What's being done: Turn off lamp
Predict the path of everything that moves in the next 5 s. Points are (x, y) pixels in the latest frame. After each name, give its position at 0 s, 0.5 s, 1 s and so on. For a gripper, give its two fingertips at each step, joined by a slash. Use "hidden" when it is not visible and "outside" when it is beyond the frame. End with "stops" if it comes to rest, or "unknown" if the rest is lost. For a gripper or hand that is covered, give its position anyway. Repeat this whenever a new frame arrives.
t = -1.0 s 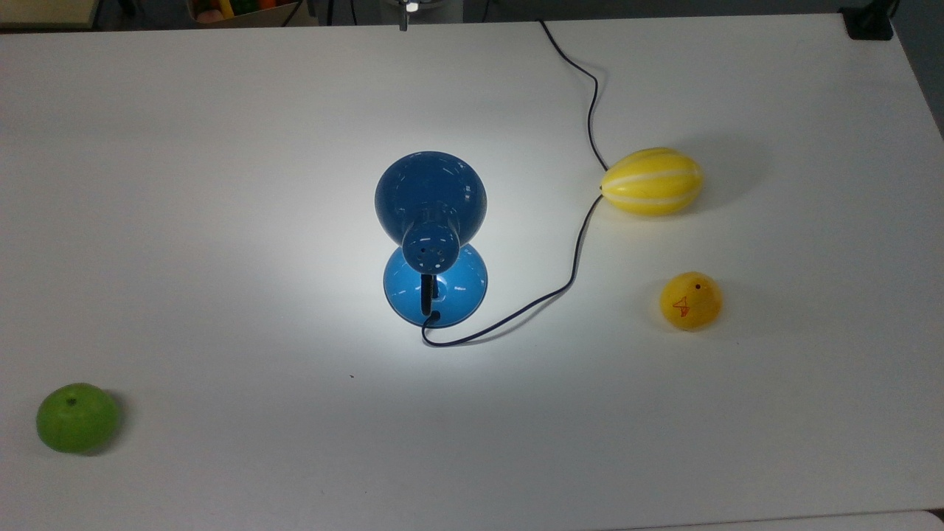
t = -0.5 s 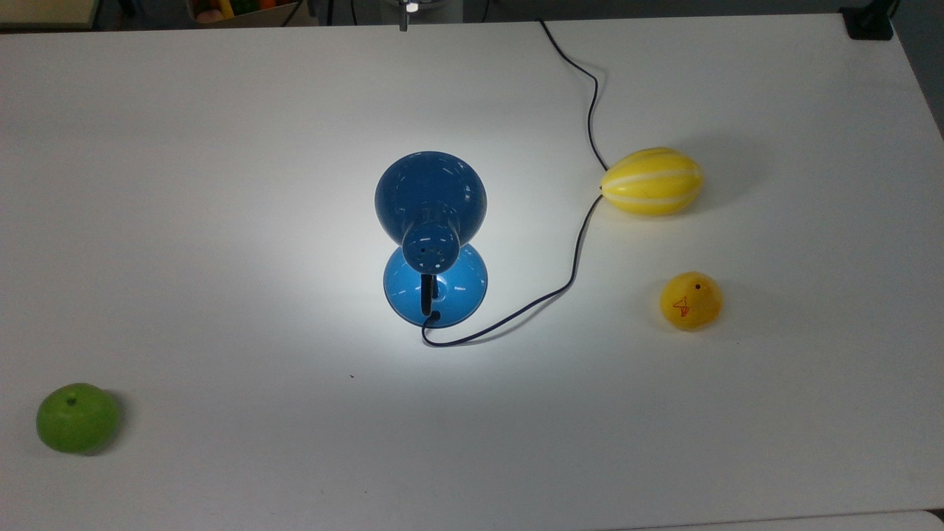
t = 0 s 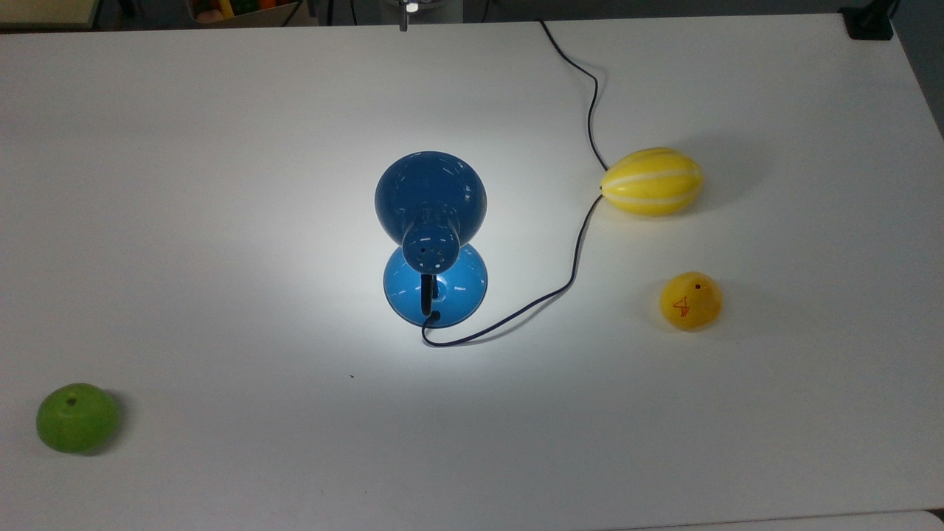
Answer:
black robot gripper: (311, 15)/(403, 30) (319, 19)/(396, 31) (353, 33)/(364, 34) (358, 37)/(365, 39) (369, 61)/(377, 62) (389, 110)/(396, 111) (409, 166)/(416, 166) (428, 207)/(435, 207) (435, 227)/(443, 227) (432, 235)/(439, 235) (428, 238)/(435, 238)

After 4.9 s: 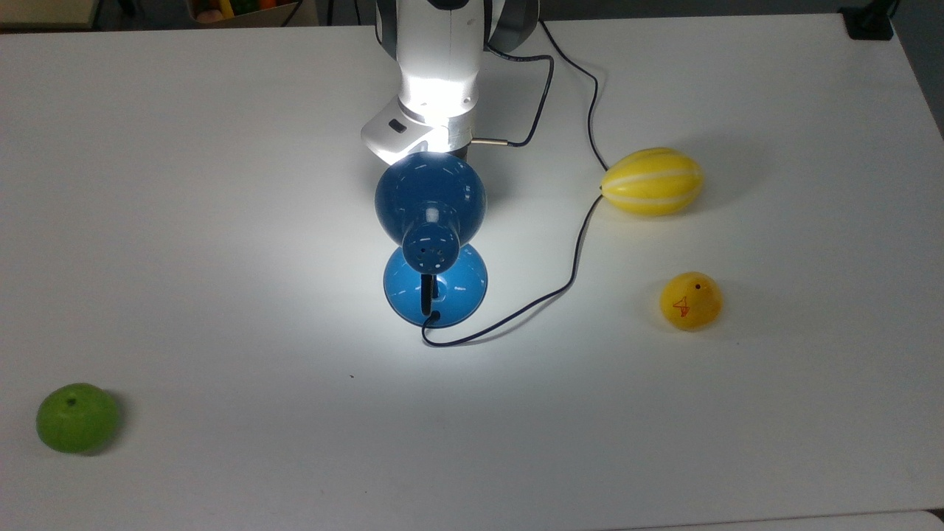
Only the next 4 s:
black robot gripper: (428, 237)/(435, 237) (428, 242)/(435, 242) (428, 242)/(435, 242) (426, 242)/(434, 242) (413, 192)/(421, 193) (396, 107)/(403, 108) (371, 54)/(389, 58) (326, 39)/(383, 51) (308, 28)/(398, 46)

